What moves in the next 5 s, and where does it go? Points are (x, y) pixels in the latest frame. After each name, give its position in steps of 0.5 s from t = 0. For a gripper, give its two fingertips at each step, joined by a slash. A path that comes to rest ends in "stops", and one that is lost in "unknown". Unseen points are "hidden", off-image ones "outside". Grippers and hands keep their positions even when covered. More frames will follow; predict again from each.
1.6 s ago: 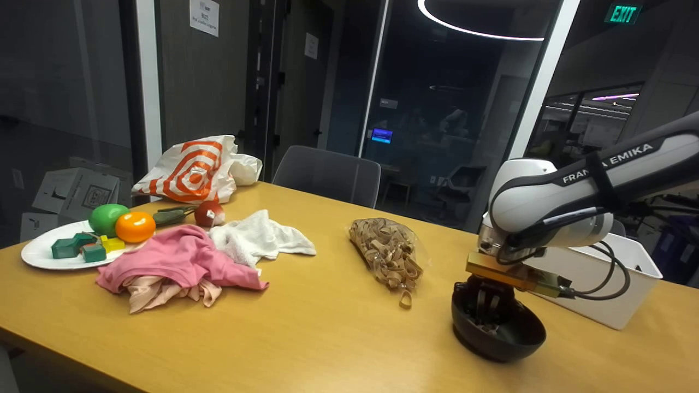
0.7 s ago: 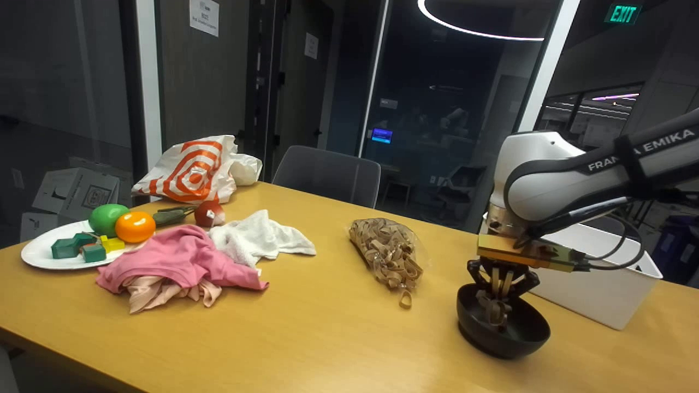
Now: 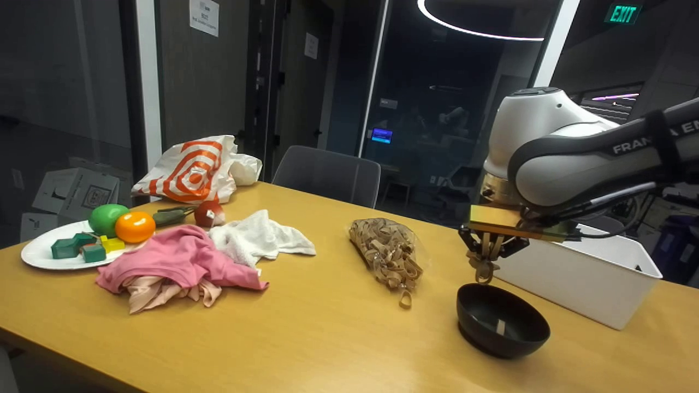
bunch of tan rubber bands: (483, 266) (458, 269) (433, 272) (409, 274) (407, 275) (412, 286) (419, 299) stops
gripper: (485, 266)/(482, 266) (443, 267)/(440, 267) (415, 270)/(413, 270) (408, 266)/(406, 266) (405, 263)/(398, 263) (416, 259)/(390, 258) (425, 263)/(390, 260) (451, 266)/(413, 264) (486, 282)/(445, 279) (514, 303)/(469, 295) (508, 302)/(462, 281)

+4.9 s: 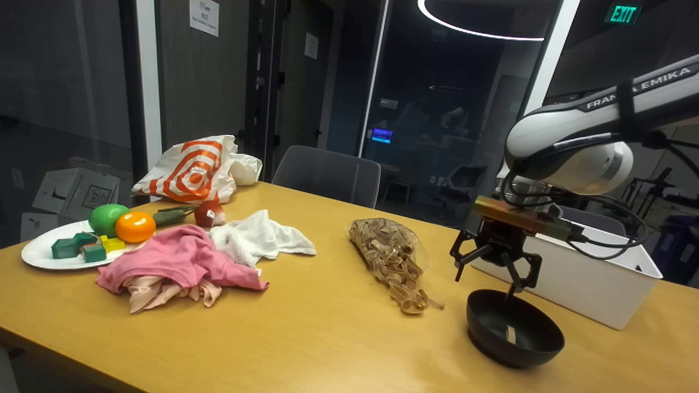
tan rubber band: (511, 334) (511, 334) (511, 334) (509, 333) (508, 332) (506, 330) (505, 328) (501, 320) (502, 298) (480, 271) (428, 295)
gripper: (506, 302)/(460, 283) (529, 314)/(480, 293) (532, 330)/(483, 310) (525, 340)/(478, 323) (525, 345)/(479, 332) (507, 340)/(483, 333) (498, 337)/(491, 335) (501, 326)/(493, 324) (512, 301)/(507, 300) (487, 272)/(481, 271) (435, 290)/(430, 289)

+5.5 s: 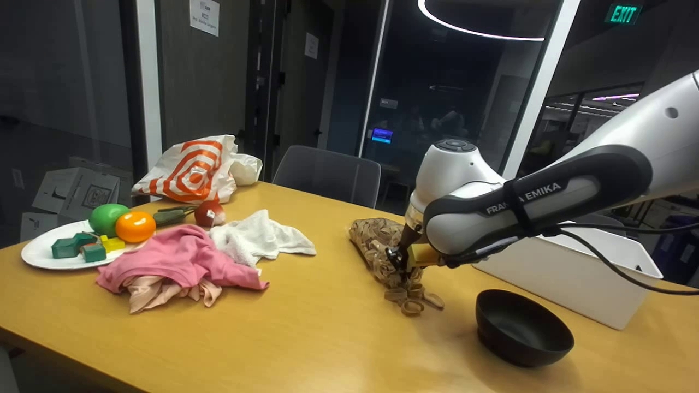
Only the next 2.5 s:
gripper: (406, 277)/(402, 278) (404, 269)/(396, 270) (420, 265)/(392, 267) (421, 260)/(395, 260) (446, 264)/(410, 264) (490, 273)/(448, 272)

